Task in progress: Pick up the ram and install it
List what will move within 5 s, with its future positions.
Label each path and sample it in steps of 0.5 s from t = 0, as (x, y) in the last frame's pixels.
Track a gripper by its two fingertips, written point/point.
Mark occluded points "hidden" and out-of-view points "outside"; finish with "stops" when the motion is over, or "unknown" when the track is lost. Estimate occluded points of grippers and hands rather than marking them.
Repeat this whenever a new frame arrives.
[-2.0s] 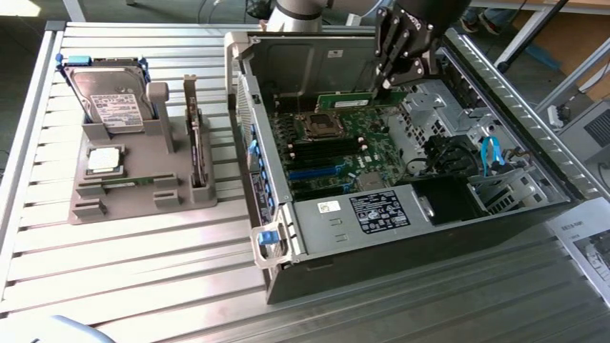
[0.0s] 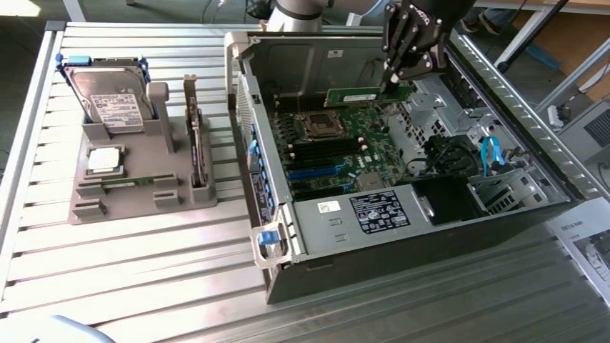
green RAM stick: (369, 94) (367, 91) (365, 87) (362, 83) (360, 79) (359, 76) (358, 74) (357, 73) (356, 75) (355, 78) (354, 80)
black robot gripper: (385, 91)/(383, 88) (383, 88)/(381, 84) (380, 84)/(378, 80) (378, 80)/(376, 76) (376, 76)/(374, 72) (374, 73)/(372, 69) (372, 71)/(370, 67) (371, 70)/(369, 66) (370, 71)/(368, 68) (369, 74)/(367, 71) (368, 77)/(366, 73)

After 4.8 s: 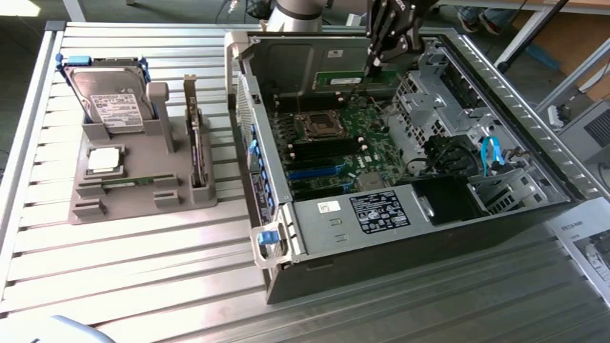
green RAM stick: (355, 79) (353, 81) (352, 83) (352, 85) (351, 86) (351, 88) (350, 89) (349, 91) (349, 93) stops
black robot gripper: (369, 76)/(367, 72) (368, 79)/(366, 75) (367, 81)/(365, 77) (366, 82)/(364, 78) (366, 84)/(364, 80) (365, 85)/(363, 81) (364, 87)/(362, 83) (364, 88)/(362, 84) (363, 90)/(361, 86) stops

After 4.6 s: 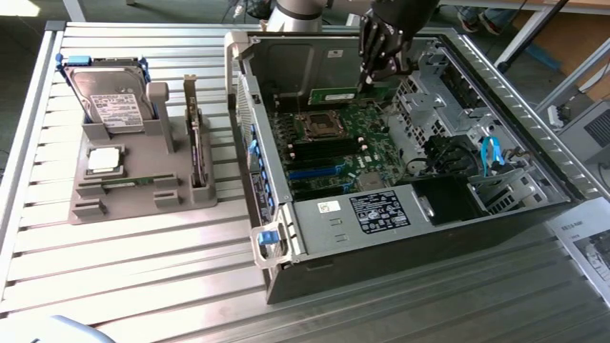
green RAM stick: (348, 94) (347, 97) (346, 99) (345, 102) (344, 104) (343, 107) (342, 109) (341, 112) (340, 114) (339, 117) (338, 119)
black robot gripper: (362, 91)/(360, 88) (361, 94)/(359, 90) (360, 96)/(358, 93) (359, 99)/(357, 95) (358, 101)/(356, 98) (357, 104)/(355, 100) (356, 106)/(354, 102) (355, 108)/(353, 104) (354, 111)/(352, 107) (353, 113)/(351, 109) (352, 115)/(350, 111)

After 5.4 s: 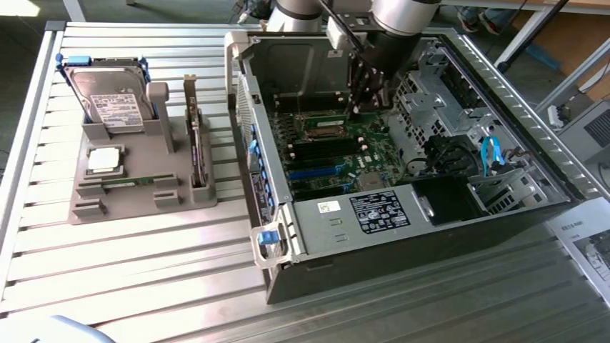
green RAM stick: (337, 121) (337, 123) (336, 125) (336, 126) (336, 127) (336, 129) stops
black robot gripper: (352, 117)/(350, 113) (351, 120)/(349, 116) (350, 121)/(348, 118) (349, 123)/(347, 119) (349, 124)/(347, 120) (349, 125)/(347, 121) stops

